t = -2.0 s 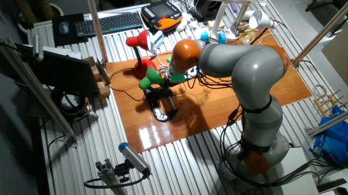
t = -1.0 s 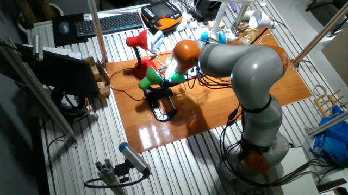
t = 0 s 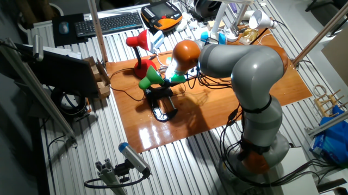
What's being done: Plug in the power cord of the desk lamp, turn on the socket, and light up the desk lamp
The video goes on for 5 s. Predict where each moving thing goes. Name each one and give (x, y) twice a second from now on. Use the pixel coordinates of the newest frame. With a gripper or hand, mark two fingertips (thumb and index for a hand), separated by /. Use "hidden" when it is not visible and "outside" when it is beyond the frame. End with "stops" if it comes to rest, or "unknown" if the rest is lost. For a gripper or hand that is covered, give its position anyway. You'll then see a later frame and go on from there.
gripper: (165, 88)/(165, 88) (166, 87)/(166, 87) (171, 82)/(171, 82) (180, 73)/(180, 73) (189, 71)/(189, 71) (198, 73)/(198, 73) (198, 73)/(198, 73) (198, 72)/(198, 72) (197, 72)/(197, 72) stops

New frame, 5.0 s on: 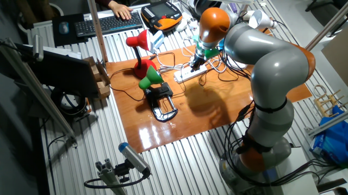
human hand: (119, 16)/(125, 19) (119, 17)/(125, 19) (119, 17)/(125, 19) (119, 17)/(125, 19) (119, 17)/(125, 19) (119, 16)/(124, 18) (120, 15)/(127, 17) (121, 16)/(128, 17) (121, 16)/(128, 17) (121, 16)/(128, 17) (101, 15)/(107, 16)

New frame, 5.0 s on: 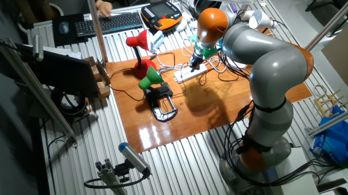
human hand: (101, 15)/(107, 16) (103, 17)/(110, 19) (107, 17)/(114, 19) (110, 18)/(117, 19) (118, 16)/(125, 17) (121, 12)/(128, 14) (122, 16)/(129, 17) (116, 18)/(123, 20) (108, 19)/(115, 22) stops

